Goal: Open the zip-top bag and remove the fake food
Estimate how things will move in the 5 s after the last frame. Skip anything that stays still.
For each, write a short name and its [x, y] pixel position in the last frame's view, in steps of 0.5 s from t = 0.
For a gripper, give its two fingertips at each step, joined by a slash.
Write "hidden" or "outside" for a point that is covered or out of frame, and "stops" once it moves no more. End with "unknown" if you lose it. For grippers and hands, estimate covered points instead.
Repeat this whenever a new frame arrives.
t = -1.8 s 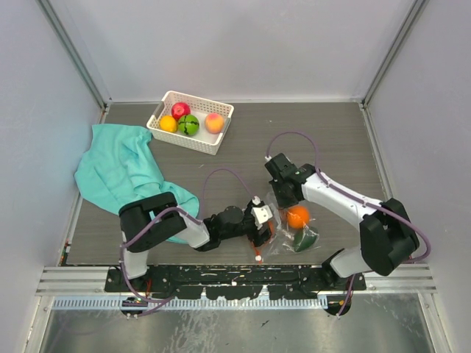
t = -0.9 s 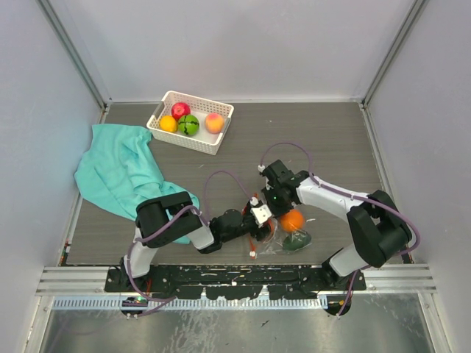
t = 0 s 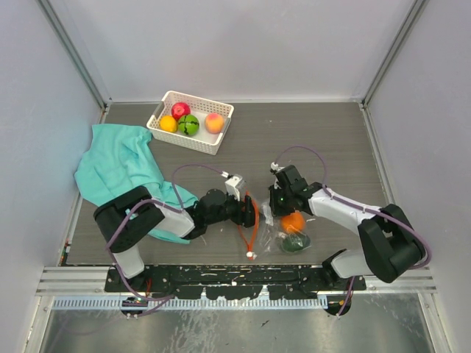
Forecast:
small brown fake fruit: hidden hidden hidden hidden [191, 180] hidden hidden hidden hidden hidden [199, 137]
green striped toy watermelon: [188, 124] [188, 124] [188, 124] [188, 124] [188, 124] hidden [188, 124] [188, 124] [189, 123] [192, 120] [195, 118]
robot's left gripper: [254, 210]/[264, 216] [247, 217]/[258, 216] [229, 211]/[241, 208] [198, 193]/[214, 196] [180, 170]/[195, 177] [177, 142]/[192, 148] [170, 128]/[186, 129] [165, 128]/[180, 124] [170, 127]/[184, 117] [180, 124]/[193, 109] [196, 122]/[206, 107]
robot's right gripper: [269, 214]/[269, 214] [269, 204]/[269, 204] [269, 199]/[269, 199] [265, 195]/[265, 195] [263, 194]/[263, 194] [260, 190]/[261, 190] stops

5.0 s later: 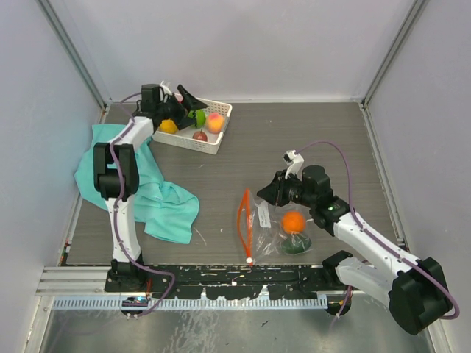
clear zip-top bag with orange zipper: [273, 227] [273, 227] [273, 227] [273, 227] [273, 227] [274, 227] [275, 226] [277, 226] [286, 225] [286, 223] [284, 220]
dark green fake avocado: [296, 244] [296, 244] [296, 244] [296, 244] [296, 244] [296, 244] [296, 244] [297, 244] [305, 243] [307, 242] hidden
robot's left gripper: [198, 121]/[207, 106] [221, 117]/[231, 107] [228, 129]/[241, 133] [218, 147]/[230, 166] [206, 175]/[218, 198] [196, 192]/[210, 205] [194, 206]/[208, 209] [199, 214]/[209, 212] [216, 216]/[220, 213] [249, 219]/[252, 218] [270, 220]/[274, 219]
robot's right gripper: [258, 193]/[261, 192] [256, 194]/[262, 192] [254, 196]/[261, 193] [252, 195]/[259, 190] [237, 197]/[247, 190] [226, 207]/[238, 198] [234, 217]/[246, 205] [248, 218]/[259, 208] [263, 217]/[265, 215] [268, 211]/[269, 211] [269, 206]/[269, 206]

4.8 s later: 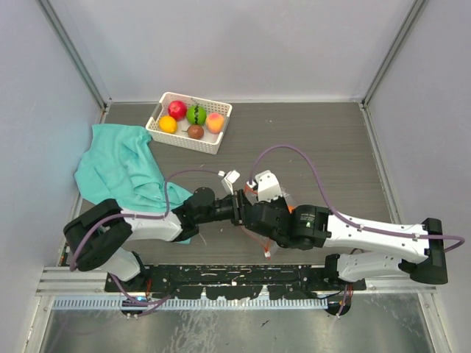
clear zip-top bag with orange zipper: [283, 221] [285, 219] [284, 220] [283, 220] [283, 220] [283, 220] [283, 220] [282, 219] [281, 217] [279, 213] [276, 207]
fake orange: [294, 215] [295, 216] hidden [300, 220] [301, 219] [301, 219] [299, 219] [291, 218] [284, 216] [279, 212] [276, 207]
dark green fake avocado: hidden hidden [299, 240] [302, 241] [302, 242] [302, 242] [302, 242] [301, 241] [298, 239] [294, 235] [287, 228]
robot's left gripper: [266, 218]/[268, 218] [271, 222]/[276, 222] [272, 222]/[281, 221] [273, 222]/[282, 221] [273, 222]/[283, 221] [273, 221]/[282, 220] [273, 221]/[282, 220] [273, 222]/[282, 221] [271, 222]/[281, 221] [265, 217]/[279, 216] [260, 207]/[279, 209]
robot's right gripper: [269, 207]/[270, 207] [267, 204]/[268, 204] [254, 208]/[262, 203] [281, 184]/[290, 183] [306, 189]/[309, 189] [308, 206]/[309, 206] [313, 215]/[314, 216] [304, 219]/[305, 220] [294, 219]/[295, 220] [289, 215]/[290, 215] [285, 208]/[286, 209]

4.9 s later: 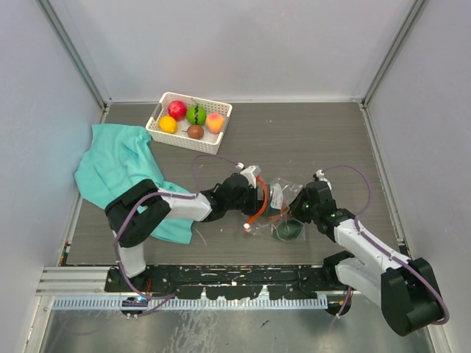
clear zip-top bag with orange zipper: [277, 209] [272, 201] [269, 199] [267, 197] [264, 199] [259, 205] [256, 212] [258, 218] [257, 221] [250, 218] [238, 212]
fake orange: [277, 209] [271, 199] [267, 192] [265, 189] [261, 195] [254, 205] [255, 211] [254, 217] [252, 221] [242, 214] [223, 204]
dark green fake avocado: [288, 229] [284, 222] [281, 218] [280, 216] [276, 218] [271, 224] [268, 231] [269, 239] [269, 244] [261, 241] [254, 234]
robot's left gripper: [261, 209]/[279, 211] [256, 195]/[274, 199] [251, 193]/[266, 197] [251, 192]/[267, 195] [252, 192]/[269, 194] [248, 200]/[265, 200] [243, 208]/[260, 212] [246, 216]/[263, 221] [247, 220]/[263, 225] [236, 211]/[252, 213] [215, 202]/[230, 199]
robot's right gripper: [285, 210]/[287, 211] [285, 200]/[287, 202] [288, 181]/[295, 185] [275, 171]/[280, 175] [269, 181]/[272, 183] [262, 192]/[265, 193] [263, 196]/[266, 197] [264, 206]/[266, 207] [265, 213]/[266, 214] [268, 215]/[269, 216] [268, 215]/[270, 216]

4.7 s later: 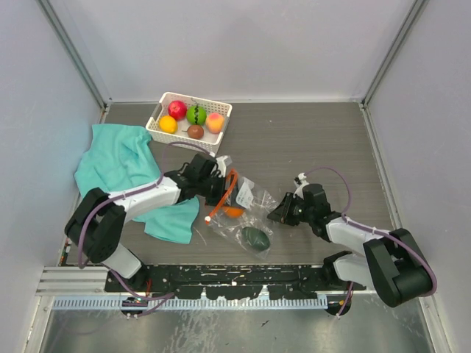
clear zip-top bag with orange zipper: [243, 214] [233, 210] stops
fake orange: [234, 208] [213, 200] [200, 192] [185, 180] [176, 168] [173, 154] [174, 141] [174, 128] [179, 129] [183, 131] [185, 132]
dark green fake avocado: [255, 238] [252, 231] stops
robot's left gripper: [228, 206]/[243, 207] [211, 201]/[225, 196] [197, 196]/[209, 188] [178, 186]/[188, 176] [171, 172]/[182, 161] [167, 159]/[179, 146] [168, 148]/[180, 135] [170, 134]/[182, 122] [172, 129]/[185, 118] [172, 130]/[188, 115] [169, 138]/[187, 125]
robot's right gripper: [268, 216]/[270, 216] [266, 213]/[270, 215] [262, 203]/[269, 204] [261, 200]/[267, 200] stops

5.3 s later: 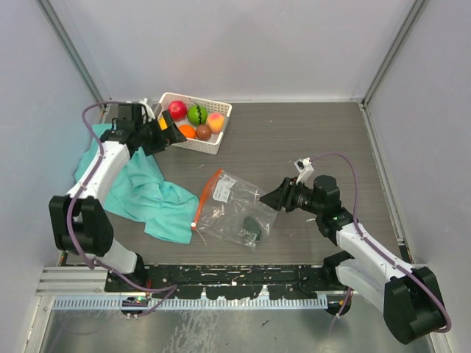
clear zip-top bag with orange zipper: [235, 209] [235, 209] [235, 209] [235, 209] [235, 209] [239, 209] [248, 208] [260, 209] [273, 213] [279, 214] [277, 213]
dark green fake avocado: [252, 229] [252, 229] [252, 229] [252, 229] [252, 229] [255, 230] [264, 232] [276, 231] [293, 229] [300, 230] [299, 232]
robot's left gripper: [166, 149]/[186, 139] [158, 164]/[179, 160] [169, 191]/[186, 187] [186, 209]/[194, 199] [195, 211]/[200, 204] [201, 212]/[205, 208] [217, 212]/[218, 211] [234, 213]/[235, 213] [254, 214]/[254, 214] [259, 215]/[259, 216] [258, 216]/[259, 216]
robot's right gripper: [260, 198]/[267, 197] [260, 201]/[267, 200] [258, 203]/[265, 201] [248, 206]/[255, 204] [239, 204]/[246, 201] [237, 203]/[244, 199] [236, 199]/[244, 196] [235, 184]/[247, 180] [240, 194]/[256, 188] [253, 198]/[268, 192] [260, 195]/[266, 194]

